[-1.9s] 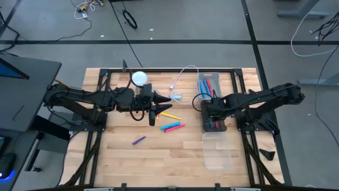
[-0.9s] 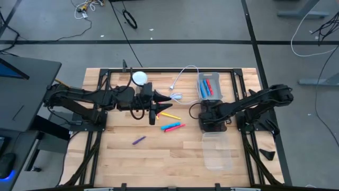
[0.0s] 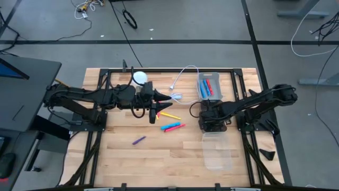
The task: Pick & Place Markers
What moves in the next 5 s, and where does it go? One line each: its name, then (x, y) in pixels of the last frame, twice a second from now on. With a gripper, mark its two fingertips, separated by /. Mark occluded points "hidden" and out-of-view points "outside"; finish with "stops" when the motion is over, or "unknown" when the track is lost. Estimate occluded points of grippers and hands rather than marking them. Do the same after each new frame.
robot's left gripper: (171, 98)/(172, 104) (171, 98)/(172, 104) (171, 98)/(172, 104) (171, 98)/(172, 104) (171, 98)/(172, 103) (171, 103)/(171, 108) (154, 111)/(156, 115) (135, 121)/(137, 123) (134, 130)/(135, 131) (135, 136)/(137, 139) (136, 134)/(140, 139)
robot's right gripper: (209, 127)/(213, 127) (207, 118)/(210, 118) (200, 113)/(202, 111) (190, 104)/(190, 101) (190, 98)/(189, 95) (177, 100)/(177, 96) (176, 102)/(176, 98) (176, 102)/(176, 98) stops

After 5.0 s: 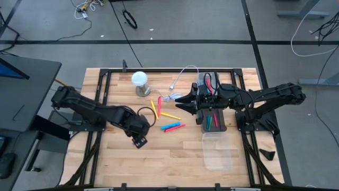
purple marker: hidden hidden hidden hidden hidden hidden (147, 121) (151, 110) (153, 106) (161, 106) (170, 107)
robot's left gripper: (136, 134)/(140, 139) (137, 134)/(140, 140) (137, 137)/(139, 143) (137, 139)/(139, 144) (139, 141)/(140, 142) (142, 137)/(142, 139) (146, 124)/(147, 125) (152, 109)/(152, 110) (154, 106)/(155, 107) (156, 103)/(156, 105) (170, 103)/(170, 105)
robot's right gripper: (175, 105)/(175, 101) (175, 104)/(175, 100) (175, 104)/(175, 100) (175, 104)/(175, 100) (175, 104)/(175, 100) (175, 104)/(175, 100) (175, 104)/(175, 101) (176, 102)/(175, 101) (177, 106)/(175, 105) (177, 108)/(176, 112) (178, 110)/(177, 116)

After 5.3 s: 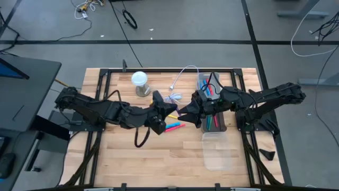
purple marker: (176, 107) (178, 109) (178, 111) (177, 113) (179, 107) (184, 97) (194, 93) (203, 91) (211, 92) hidden hidden
robot's left gripper: (177, 106)/(176, 107) (178, 107)/(178, 108) (179, 112)/(179, 113) (179, 111)/(179, 113) (175, 109)/(176, 115) (163, 103)/(166, 112) (163, 103)/(165, 111) (151, 97)/(153, 105) (145, 98)/(146, 105) (145, 98)/(147, 105) (146, 101)/(147, 108)
robot's right gripper: (178, 112)/(178, 118) (179, 116)/(179, 122) (179, 119)/(179, 121) (178, 119)/(178, 120) (178, 114)/(178, 114) (184, 102)/(184, 102) (191, 96)/(191, 95) (201, 97)/(201, 97) (209, 96)/(209, 96) (216, 108)/(216, 108) (217, 116)/(217, 116)

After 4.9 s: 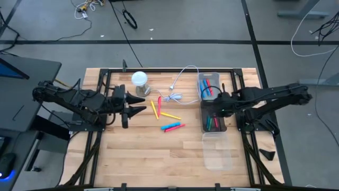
robot's left gripper: (146, 100)/(147, 107) (146, 102)/(147, 109) (146, 102)/(147, 109) (146, 102)/(147, 109) (146, 102)/(147, 109) (146, 102)/(147, 109) (146, 102)/(147, 109) (146, 101)/(147, 108) (146, 100)/(147, 107) (146, 98)/(148, 105) (149, 102)/(153, 105)
robot's right gripper: (217, 115)/(217, 115) (216, 119)/(216, 119) (213, 121)/(214, 121) (213, 121)/(213, 121) (210, 121)/(214, 121) (206, 117)/(210, 116) (192, 105)/(195, 104) (181, 99)/(182, 96) stops

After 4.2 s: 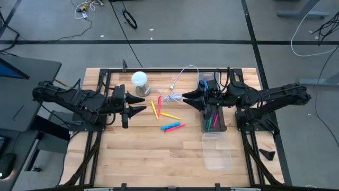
robot's left gripper: (146, 100)/(147, 107) (148, 101)/(150, 106) (146, 103)/(151, 104) (143, 108)/(149, 108) (149, 106)/(153, 105) (150, 108)/(153, 108) (153, 109)/(156, 108) (153, 110)/(155, 110) (152, 110)/(153, 110) (157, 107)/(157, 107) (158, 115)/(158, 116)
robot's right gripper: (183, 100)/(182, 96) (183, 100)/(182, 96) (182, 101)/(182, 97) (182, 103)/(182, 99) (182, 108)/(182, 104) stops

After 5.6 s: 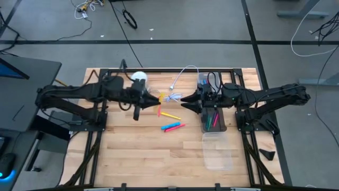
yellow marker: (160, 101) (163, 97) (173, 100) (172, 105) (173, 101) (174, 102) (180, 101) (186, 101) (197, 118) (210, 135) (218, 144)
robot's left gripper: (161, 102)/(161, 104) (164, 95)/(164, 96) (174, 99)/(174, 100) (174, 104)/(173, 105) (174, 100)/(174, 101) (176, 101)/(176, 102) (176, 101)/(175, 104) (166, 100)/(166, 107) stops
robot's right gripper: (181, 104)/(181, 100) (178, 106)/(177, 102) (174, 110)/(173, 106) (171, 111)/(171, 107) (172, 110)/(171, 106) (171, 108)/(171, 105) (171, 105)/(171, 105) (184, 108)/(184, 108) (195, 126)/(195, 126) (209, 142)/(209, 142) (218, 151)/(219, 151)

